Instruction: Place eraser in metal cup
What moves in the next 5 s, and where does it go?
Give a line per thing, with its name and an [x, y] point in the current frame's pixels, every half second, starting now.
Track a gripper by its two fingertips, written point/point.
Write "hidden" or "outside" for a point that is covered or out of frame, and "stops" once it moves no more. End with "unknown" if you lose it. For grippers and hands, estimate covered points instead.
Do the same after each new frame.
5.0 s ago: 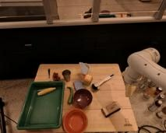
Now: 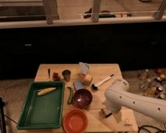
robot's right gripper: [118, 122]/[104, 106] [116, 122]/[102, 106] [115, 122]/[102, 107] [114, 123]/[101, 107] [113, 123]/[101, 107] [112, 123]/[100, 107] [112, 123]/[100, 107] [111, 123]/[100, 106] [111, 123]/[100, 106] [113, 122]/[102, 105] [114, 119]/[102, 103]

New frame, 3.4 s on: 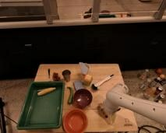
whiteboard eraser: [111, 109] [111, 109] [111, 109] [111, 109] [111, 109] [111, 109] [110, 108] [108, 105] [105, 101] [103, 98] [100, 95]
robot's right gripper: [111, 123]/[100, 106] [111, 123]/[100, 106] [113, 122]/[101, 105] [114, 120]/[102, 103] [116, 118]/[105, 103] [113, 112]/[110, 107] [112, 110]/[111, 109] [111, 108]/[110, 107] [108, 102]/[107, 101] [104, 96]/[103, 95] [102, 92]/[101, 91]

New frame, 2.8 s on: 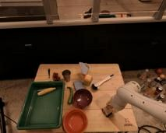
whiteboard eraser: [111, 109] [109, 106] [106, 103] [104, 99] [101, 96] [99, 93] [97, 90] [94, 86] [92, 84] [89, 84] [86, 83]
robot's right gripper: [112, 110]/[111, 109] [112, 110]/[111, 109] [110, 105]/[109, 104] [106, 98]/[105, 97] [103, 94]/[102, 93] [101, 90]/[101, 90] [99, 86]/[98, 85] [96, 83]/[95, 82] [93, 81]/[92, 81] [90, 80]/[89, 79] [88, 79]/[87, 78]

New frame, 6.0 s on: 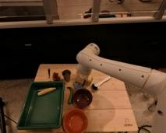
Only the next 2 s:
whiteboard eraser: [81, 82] [79, 83] [77, 83] [75, 80] [73, 77]
robot's right gripper: [82, 78]/[81, 78] [79, 79]/[78, 78] [78, 79]/[77, 79] [76, 78]/[75, 77] [73, 75]/[72, 75]

